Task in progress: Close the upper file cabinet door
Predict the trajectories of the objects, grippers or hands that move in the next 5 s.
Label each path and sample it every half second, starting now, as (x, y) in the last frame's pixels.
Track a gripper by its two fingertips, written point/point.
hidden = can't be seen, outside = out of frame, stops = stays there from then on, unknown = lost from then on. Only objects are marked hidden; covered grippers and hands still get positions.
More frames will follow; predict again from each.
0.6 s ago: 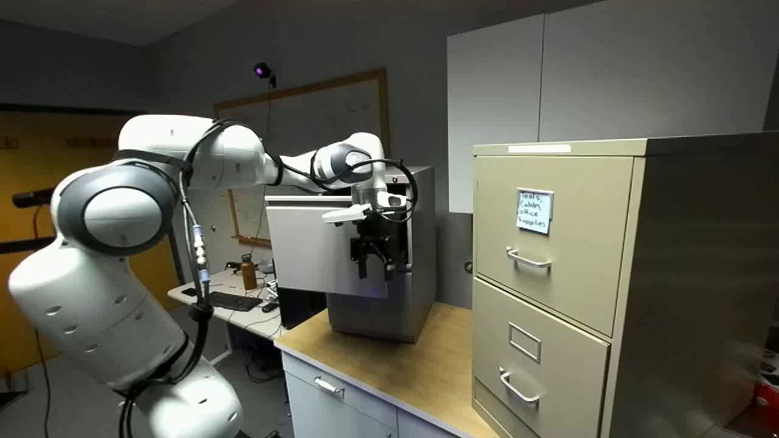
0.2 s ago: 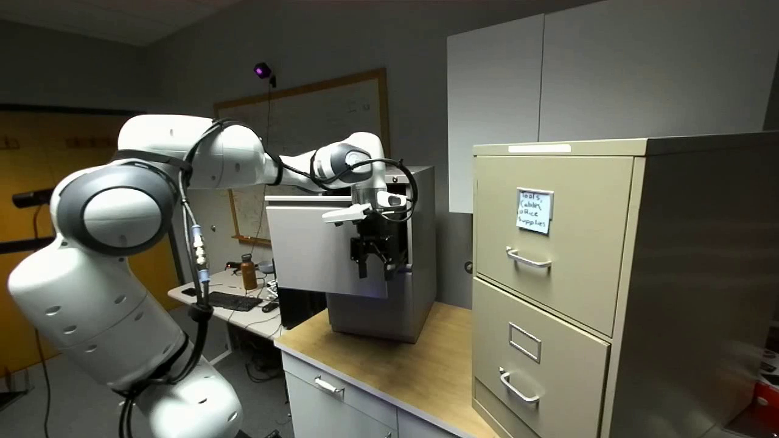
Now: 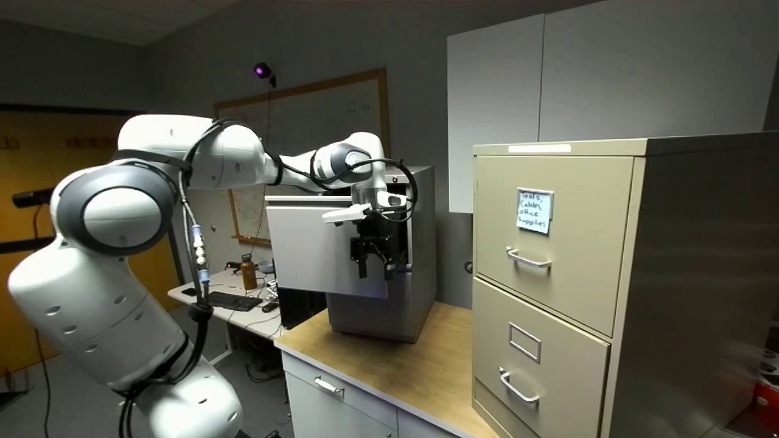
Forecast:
gray file cabinet drawer: (333, 246) (333, 246) (333, 246) (333, 246) (333, 246) (337, 243) (344, 238) (351, 234) (357, 228) (362, 225) (364, 224)
black robot gripper: (363, 277)/(388, 280) (363, 278)/(388, 280) (363, 279)/(388, 281) (367, 277)/(388, 279) (370, 258)/(382, 256) (374, 244)/(381, 239) (378, 236)/(384, 230) (382, 228)/(388, 222) (383, 223)/(389, 217) (378, 219)/(384, 213) (376, 218)/(382, 211)

